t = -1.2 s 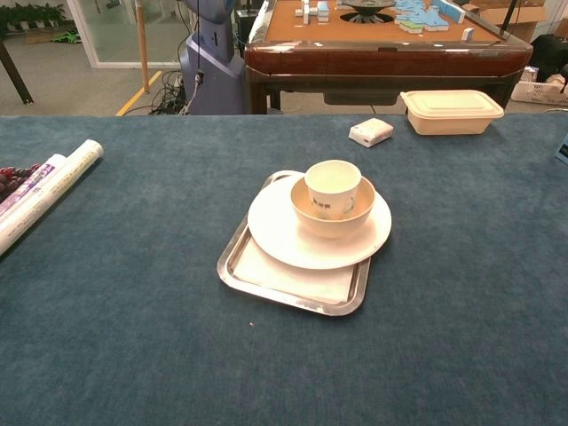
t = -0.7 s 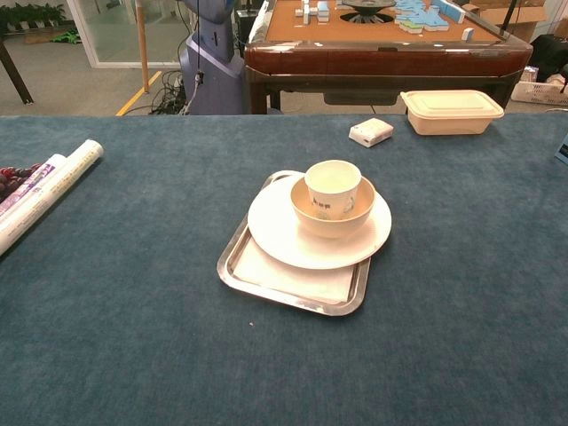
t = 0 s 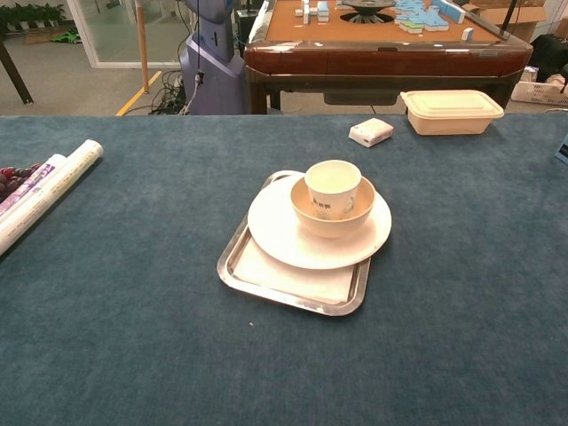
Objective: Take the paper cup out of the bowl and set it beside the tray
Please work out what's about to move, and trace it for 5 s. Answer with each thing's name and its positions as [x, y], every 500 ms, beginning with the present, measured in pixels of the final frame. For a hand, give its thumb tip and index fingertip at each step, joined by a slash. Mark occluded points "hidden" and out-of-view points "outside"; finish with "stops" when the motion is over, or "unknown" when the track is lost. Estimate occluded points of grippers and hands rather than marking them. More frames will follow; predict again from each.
white printed paper cup: [333, 193] [333, 193] [333, 193] [333, 193] [333, 193] [331, 193] [331, 192] [332, 178] [353, 146] [439, 142] [478, 181]
five-fingered robot hand: outside [566, 201]/[523, 123] [484, 197]/[429, 126] [417, 198]/[366, 133] [373, 201]/[328, 143] [350, 206]/[311, 158] [339, 209]/[309, 168] [340, 194]/[315, 154] [360, 160]/[335, 117] [451, 157]/[420, 112] [490, 197]/[458, 154]

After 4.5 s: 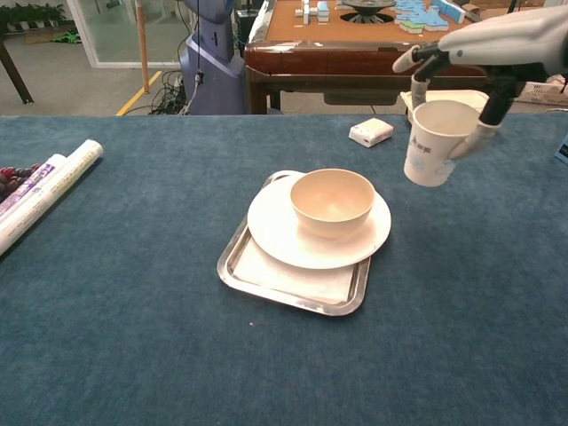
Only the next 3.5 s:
white printed paper cup: [439, 142] [478, 181] [481, 214] [471, 227] stops
five-fingered robot hand: [451, 157]/[420, 112] [490, 197]/[458, 154] [491, 231]/[462, 188] [483, 240]/[442, 186] [506, 219]/[445, 147] [536, 192]/[468, 110] outside outside

